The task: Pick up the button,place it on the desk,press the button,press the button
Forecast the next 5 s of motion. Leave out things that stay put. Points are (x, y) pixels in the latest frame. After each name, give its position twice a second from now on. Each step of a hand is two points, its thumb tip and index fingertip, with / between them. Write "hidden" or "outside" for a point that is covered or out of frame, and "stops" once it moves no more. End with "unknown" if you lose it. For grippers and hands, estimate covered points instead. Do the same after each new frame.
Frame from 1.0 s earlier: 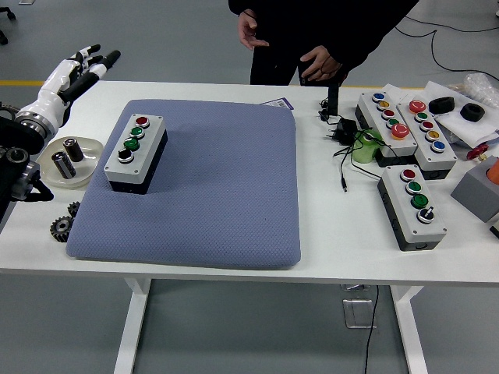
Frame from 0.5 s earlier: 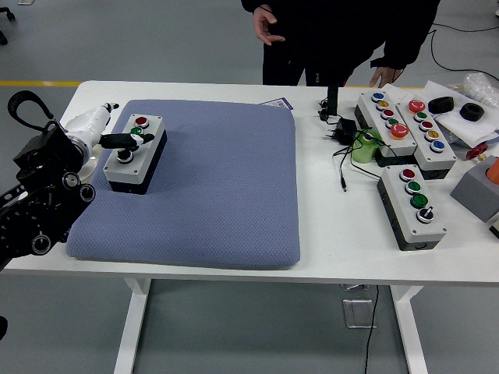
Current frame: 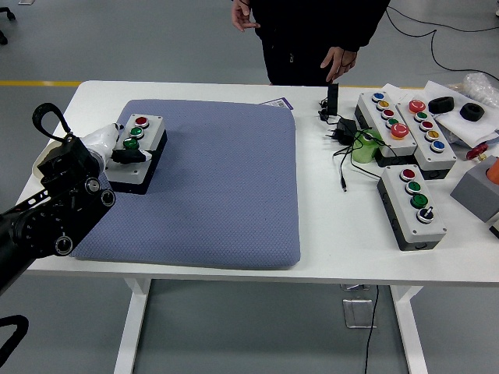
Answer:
grey four-button control box: (136, 153) (137, 154) (138, 153) (133, 146) (163, 114) (207, 146) (205, 184) (193, 188) stops
white robot hand: (150, 156)/(122, 127) (161, 163)/(123, 132) (151, 172)/(122, 133) (136, 166)/(117, 126) (162, 139)/(140, 92) (195, 169)/(206, 118) (186, 200)/(214, 157) (174, 206)/(201, 163) (173, 205)/(203, 157) (188, 177)/(211, 115) (173, 180)/(210, 144)
human hand on the left: (259, 26)/(243, 31) (253, 23)/(237, 30) (262, 30)/(248, 37) (305, 44)/(290, 50) (312, 44)/(296, 51) (306, 46)/(292, 52) (311, 49)/(297, 56) stops
human hand on the right: (321, 66)/(327, 80) (324, 59)/(330, 71) (339, 62)/(342, 74) (388, 82)/(396, 89) (395, 86)/(405, 91) stops

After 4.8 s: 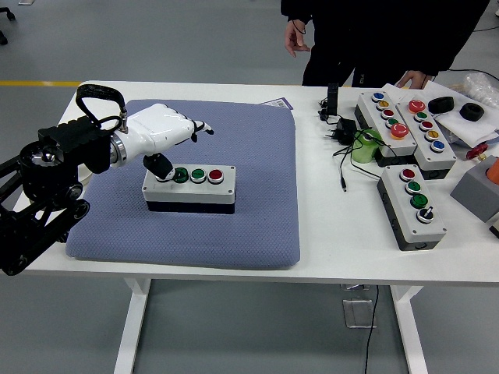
grey four-button control box: (189, 188) (189, 188) (190, 189) (190, 188) (189, 188) (189, 190) (189, 189) (189, 188) (189, 188) (189, 182) (149, 162)
white robot hand: (172, 178)/(212, 132) (176, 184)/(206, 161) (177, 188)/(196, 174) (187, 188)/(213, 170) (194, 188)/(225, 168) (194, 194)/(219, 175) (193, 185)/(219, 163) (174, 120)/(184, 86) (123, 58)/(125, 51) (74, 44)/(87, 60) (61, 48)/(77, 63)
human hand on the left: (310, 50)/(295, 57) (310, 50)/(296, 57) (311, 51)/(296, 58) (305, 54)/(291, 64) (290, 57)/(278, 69) (266, 60)/(256, 72) (260, 59)/(250, 72) (269, 62)/(259, 73) (251, 60)/(238, 68) (201, 50)/(184, 56) (180, 52)/(169, 62)
human hand on the right: (398, 87)/(408, 92) (396, 86)/(408, 92) (397, 86)/(408, 92) (393, 81)/(399, 88) (381, 75)/(383, 83) (356, 64)/(357, 71) (351, 63)/(353, 70) (353, 33)/(350, 44) (290, 91)/(292, 113) (231, 146)/(231, 182) (161, 122)/(180, 158)

